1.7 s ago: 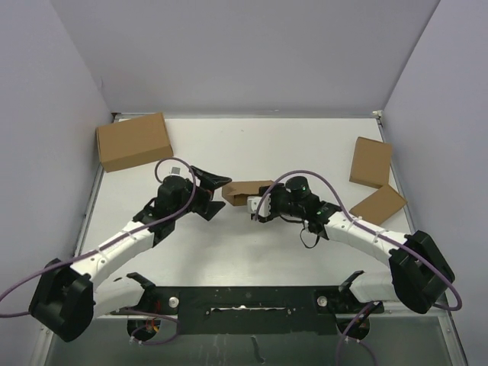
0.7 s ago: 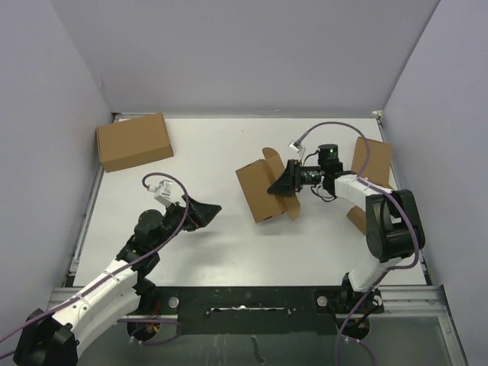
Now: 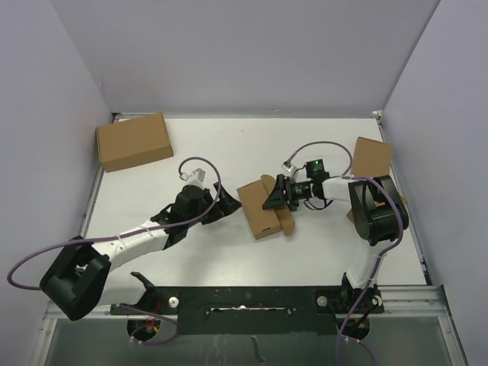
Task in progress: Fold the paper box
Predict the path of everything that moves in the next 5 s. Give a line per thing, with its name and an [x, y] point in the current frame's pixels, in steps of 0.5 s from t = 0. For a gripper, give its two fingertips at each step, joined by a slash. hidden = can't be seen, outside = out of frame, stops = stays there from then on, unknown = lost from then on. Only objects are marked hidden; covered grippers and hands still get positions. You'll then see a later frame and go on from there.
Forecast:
small brown cardboard box with flap: [265, 207] [262, 210] [260, 212] stops
robot's left gripper: [221, 211]/[240, 204] [222, 212]/[241, 204] [235, 210]/[250, 204] [237, 207]/[249, 203] [226, 201]/[241, 199] [227, 215]/[240, 214] [239, 222]/[250, 220] [226, 209]/[239, 209] [205, 215]/[223, 215] [210, 217]/[225, 216] [217, 218]/[232, 217]
robot's right gripper: [263, 207]/[272, 210] [283, 194]/[292, 191] [278, 207]/[279, 206] [266, 220]/[267, 220] [275, 204]/[276, 203] [270, 223]/[270, 223] [265, 229]/[266, 229] [279, 209]/[280, 208] [285, 232]/[282, 212] [288, 242]/[281, 215] [285, 255]/[274, 231]

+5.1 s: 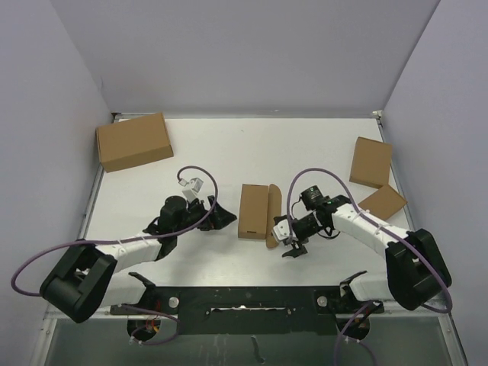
robot's left gripper: [221, 217]/[236, 216] [231, 212]/[247, 213] [232, 215]/[245, 215] [235, 214]/[245, 215] [236, 214]/[246, 214] stops
robot's right gripper: [282, 255]/[272, 235] [276, 250]/[270, 237] [274, 244]/[271, 237] [274, 236]/[273, 233] [273, 232]/[273, 230] stops

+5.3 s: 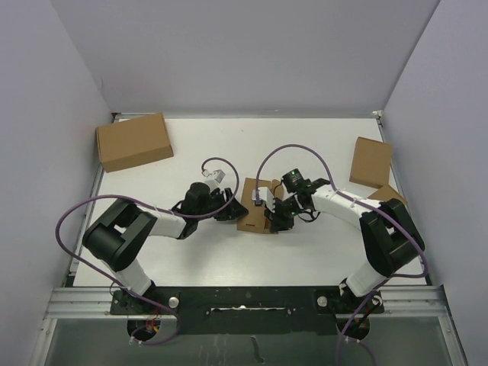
small brown cardboard box with flap: [259, 206] [261, 205] [261, 205] [261, 205] [262, 206] [262, 209] [257, 212] [249, 212] stops
robot's left gripper: [240, 211]/[247, 211] [243, 210]/[251, 210] [236, 209]/[247, 209] [228, 208]/[232, 208] [233, 243]/[236, 243] [235, 227]/[238, 227] [222, 210]/[226, 209] [230, 189]/[234, 188] [234, 183]/[239, 182] [212, 179]/[219, 181] [247, 247]/[250, 258]
robot's right gripper: [270, 231]/[270, 229] [266, 230]/[266, 228] [269, 228]/[269, 221] [287, 194]/[288, 192] [281, 173]/[281, 172] [275, 188]/[275, 187] [281, 207]/[281, 206] [276, 226]/[276, 225] [271, 230]/[271, 228] [276, 227]/[273, 204] [273, 209]/[278, 195]

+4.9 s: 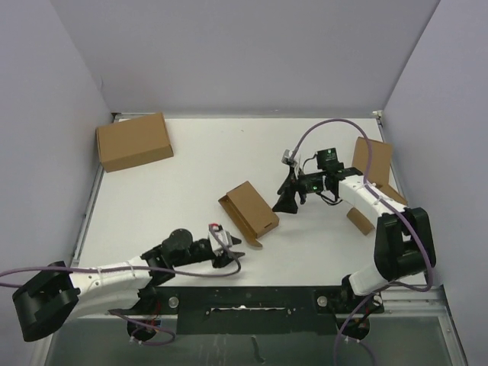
robot's left gripper: [242, 241]/[245, 252] [255, 246]/[257, 256] [258, 243]/[259, 252] [257, 240]/[258, 245] [257, 240]/[258, 241] [257, 238]/[257, 240] [254, 237]/[255, 238] [252, 236]/[253, 237] stops
robot's right gripper: [273, 209]/[277, 193] [271, 210]/[277, 202] [270, 210]/[276, 203] [270, 210]/[275, 203] [269, 211]/[275, 206] [268, 216]/[273, 213] stops

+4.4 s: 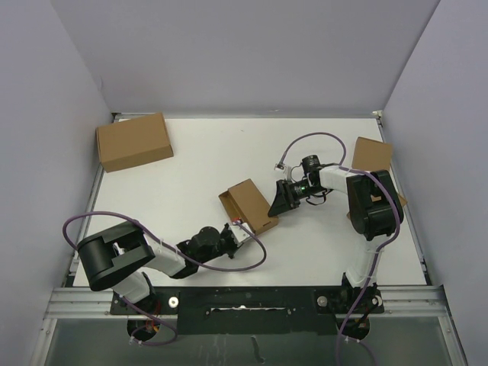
robot's left gripper: [249, 235]/[250, 236] [249, 234]/[250, 236] [248, 233]/[249, 235] [248, 233]/[249, 235] [248, 234]/[248, 235] [248, 233]/[248, 235] [248, 234]/[248, 235] [248, 233]/[249, 234] [250, 232]/[251, 233] [252, 231]/[253, 232] [249, 223]/[255, 228]

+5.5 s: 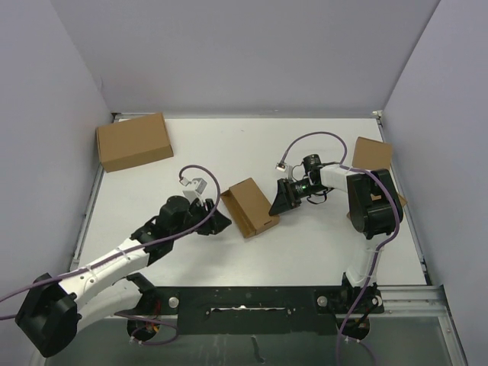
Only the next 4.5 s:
robot's left gripper: [223, 220]/[230, 221] [227, 239]/[243, 235] [239, 236]/[254, 225] [243, 239]/[256, 225] [245, 238]/[255, 227] [250, 235]/[256, 228] [254, 232]/[258, 228] [240, 233]/[259, 225] [207, 204]/[224, 194] [218, 199]/[234, 188]

